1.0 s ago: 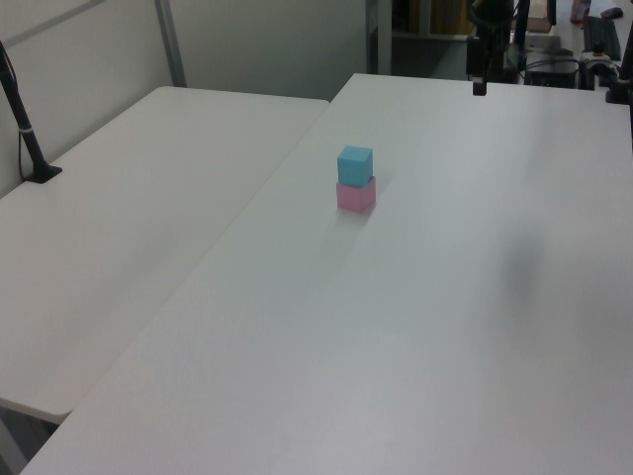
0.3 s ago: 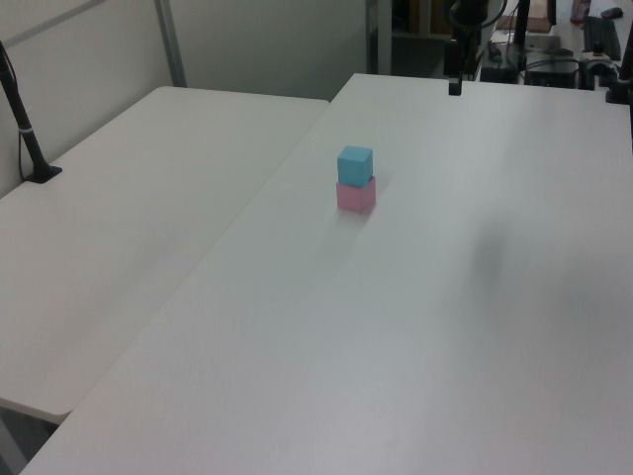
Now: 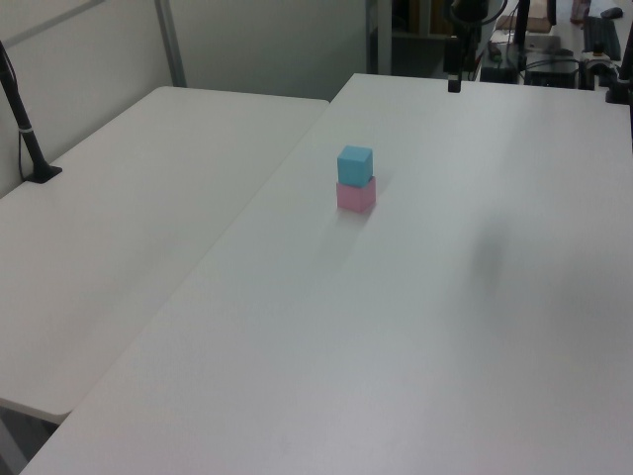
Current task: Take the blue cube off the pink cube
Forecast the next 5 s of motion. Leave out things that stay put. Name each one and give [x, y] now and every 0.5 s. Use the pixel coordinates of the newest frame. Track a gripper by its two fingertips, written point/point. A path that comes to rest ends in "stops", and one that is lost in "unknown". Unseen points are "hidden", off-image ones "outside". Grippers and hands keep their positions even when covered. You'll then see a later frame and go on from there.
blue cube: [355, 166] [355, 166] [355, 166] [355, 166] [355, 165] [363, 148] [387, 122] [400, 129] [407, 133] stops
gripper: [468, 72]/[456, 91] [426, 95]/[411, 112] [381, 120]/[366, 139] [364, 144]/[349, 164] [356, 149]/[348, 161] [357, 132]/[349, 144] [404, 99]/[397, 110] [407, 119]/[401, 130] [406, 114]/[394, 136] [428, 62]/[412, 80] [484, 48]/[469, 67]

